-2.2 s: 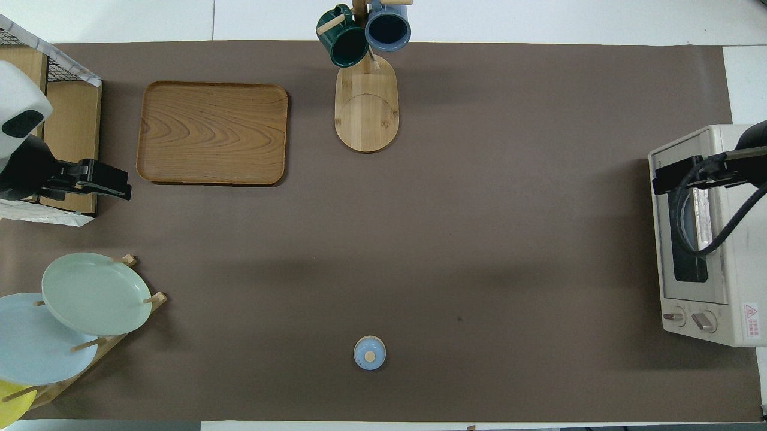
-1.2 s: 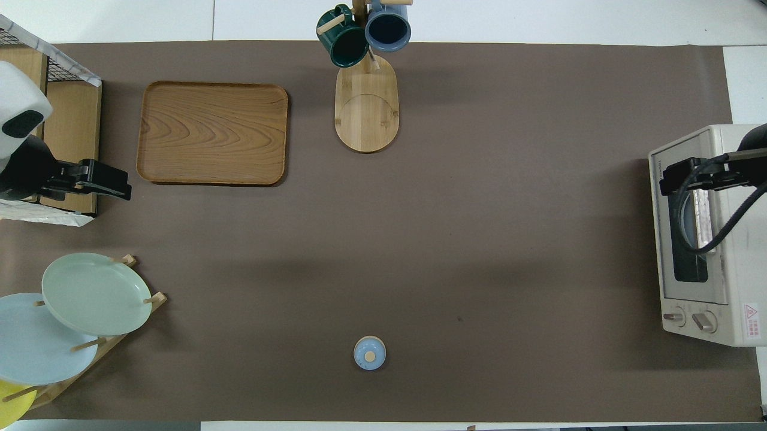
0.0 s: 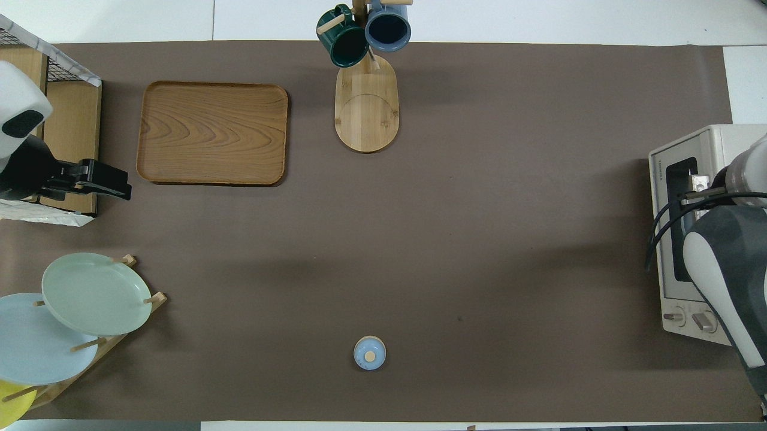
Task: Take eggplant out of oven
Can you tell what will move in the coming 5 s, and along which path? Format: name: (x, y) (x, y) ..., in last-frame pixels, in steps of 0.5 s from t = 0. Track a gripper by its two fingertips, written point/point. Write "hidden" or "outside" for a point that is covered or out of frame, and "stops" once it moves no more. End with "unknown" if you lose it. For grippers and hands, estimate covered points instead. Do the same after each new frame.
toaster oven door: (688, 219) (688, 219) (665, 221) (636, 224) (623, 225) stops
robot's left gripper: (127, 194)/(66, 195) (127, 194)/(66, 195) (127, 194)/(66, 195) (128, 194)/(67, 195) (135, 195)/(75, 195) (182, 213)/(130, 211) (210, 215)/(162, 212) stops
robot's right gripper: (704, 205)/(703, 205) (702, 209)/(701, 209) (680, 210)/(680, 210) (597, 214)/(597, 214) (573, 217)/(573, 217) (563, 212)/(555, 212) (631, 210)/(609, 213) (626, 219)/(605, 223) (628, 216)/(608, 220) (631, 219)/(611, 224) (642, 223)/(621, 228)

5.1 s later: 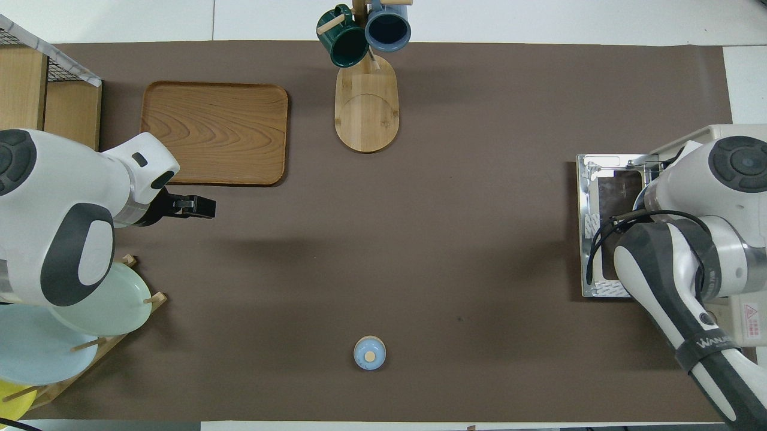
light blue plate: (678, 221) (678, 221) (670, 216) (582, 217) (449, 237) (378, 253) (369, 257) stops
dark purple eggplant: hidden hidden hidden (568, 219) (466, 239) (394, 256) (382, 260) hidden (382, 260) stops
robot's left gripper: (209, 213)/(161, 212) (209, 212)/(161, 211) (209, 211)/(161, 210) (207, 205)/(159, 205) (190, 187)/(141, 188) (184, 184)/(136, 186) (187, 183)/(139, 186) (258, 193)/(212, 197) (387, 245)/(343, 241) (400, 257)/(359, 252) (397, 259)/(365, 255)
robot's right gripper: (646, 223)/(625, 228) (645, 225)/(629, 229) (631, 228)/(629, 228) (533, 225)/(532, 226) (385, 249)/(384, 249) (333, 256)/(332, 256) (344, 245)/(323, 244) (474, 216)/(474, 216) (534, 234)/(534, 234) (565, 227)/(564, 227) (571, 228)/(571, 228)

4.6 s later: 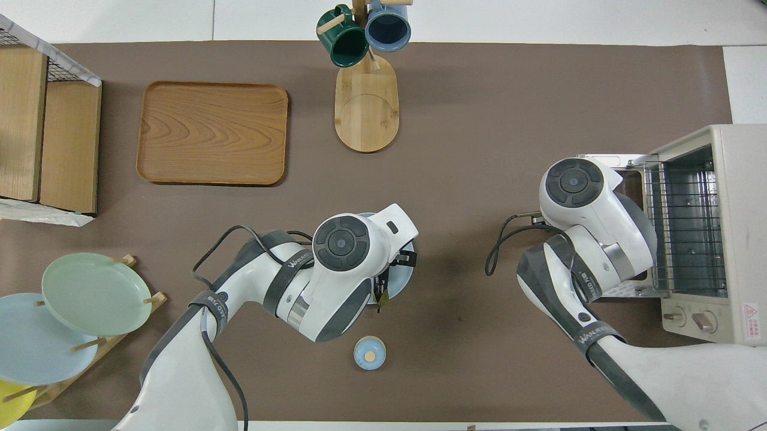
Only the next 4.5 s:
toaster oven door: (621, 225) (621, 225) (630, 224) (650, 222) (670, 221) (688, 219) stops
dark purple eggplant: (382, 260) (382, 260) (365, 251) (309, 214) (253, 176) (203, 143) stops
robot's left gripper: (400, 258)/(359, 253) (394, 258)/(368, 255) (375, 244)/(358, 243) (284, 174)/(266, 176) (212, 150)/(196, 153) (214, 140)/(199, 142) (212, 138)/(197, 139) (215, 133)/(185, 135) (143, 133)/(91, 138) (87, 188)/(24, 194)
robot's right gripper: (566, 227)/(566, 227) (573, 227)/(573, 227) (586, 220)/(585, 220) (660, 212)/(660, 212) (691, 217)/(691, 217) (695, 229)/(694, 229) (705, 224)/(666, 230) (709, 212)/(648, 222) (706, 204)/(645, 215) (711, 203)/(649, 213)

